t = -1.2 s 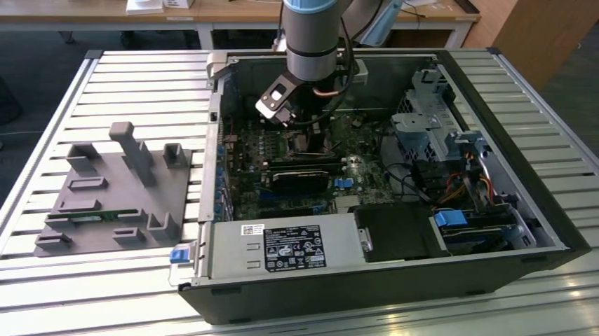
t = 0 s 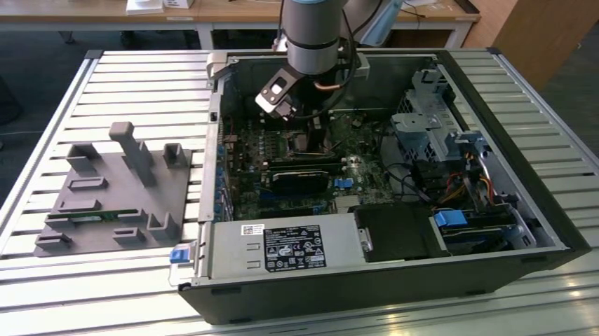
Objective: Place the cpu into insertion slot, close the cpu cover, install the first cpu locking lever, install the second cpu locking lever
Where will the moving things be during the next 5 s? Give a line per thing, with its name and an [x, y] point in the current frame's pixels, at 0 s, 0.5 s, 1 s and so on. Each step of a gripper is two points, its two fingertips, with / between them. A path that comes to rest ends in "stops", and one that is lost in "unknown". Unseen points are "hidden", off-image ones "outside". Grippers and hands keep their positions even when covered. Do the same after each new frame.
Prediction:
gripper: [312, 149]/[309, 131] [311, 145]/[309, 133] [311, 141]/[310, 137] [310, 139]/[310, 139] stops

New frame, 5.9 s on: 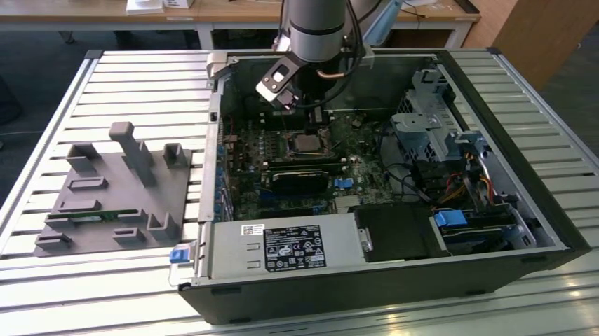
gripper: [311, 133]/[311, 133] [311, 133]/[311, 132] [311, 132]/[311, 132] [311, 131]/[311, 130] [311, 129]/[311, 129] [311, 128]/[311, 127] [312, 124]/[312, 124] [312, 119]/[312, 119] [312, 119]/[312, 119] [312, 119]/[312, 119] [318, 119]/[318, 119]

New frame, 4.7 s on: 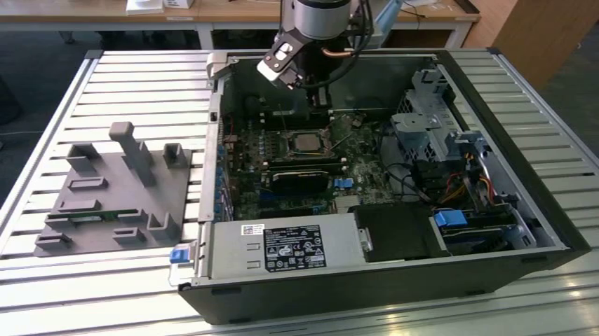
gripper: [314, 119]/[314, 119] [321, 119]/[321, 118] [327, 118]/[327, 118] [329, 117]/[329, 117] [333, 117]/[333, 117] [336, 117]/[336, 117] [337, 117]/[337, 117] [338, 117]/[338, 117] [343, 117]/[343, 117] [350, 117]/[350, 117] [354, 117]/[354, 117]

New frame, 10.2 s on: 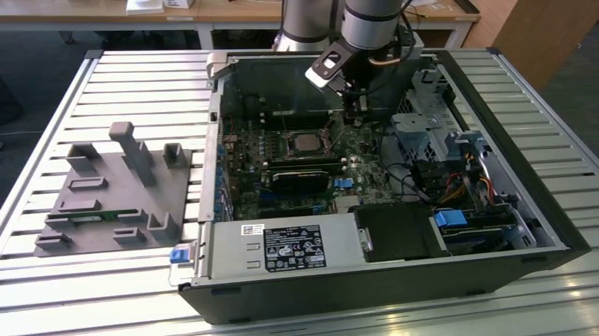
metal CPU socket cover: [337, 131] [336, 130] [335, 130] [334, 130] [333, 130] [332, 129] [330, 129] [328, 128] [324, 129] [318, 131] [311, 136]
gripper: [347, 123]/[347, 123] [347, 123]/[346, 123] [346, 123]/[346, 123] [345, 123]/[345, 123] [344, 123]/[343, 123] [342, 123]/[342, 123] [339, 124]/[339, 123] stops

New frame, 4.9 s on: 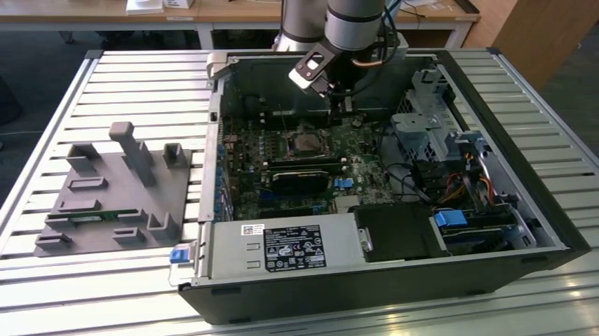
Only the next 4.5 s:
gripper: [335, 124]/[335, 124] [334, 124]/[334, 124] [331, 125]/[331, 124] [330, 125]/[330, 125] [328, 126]/[328, 126] [326, 129]/[326, 129] [321, 132]/[321, 132] [314, 135]/[314, 135] [311, 138]/[311, 137] [305, 138]/[305, 138]

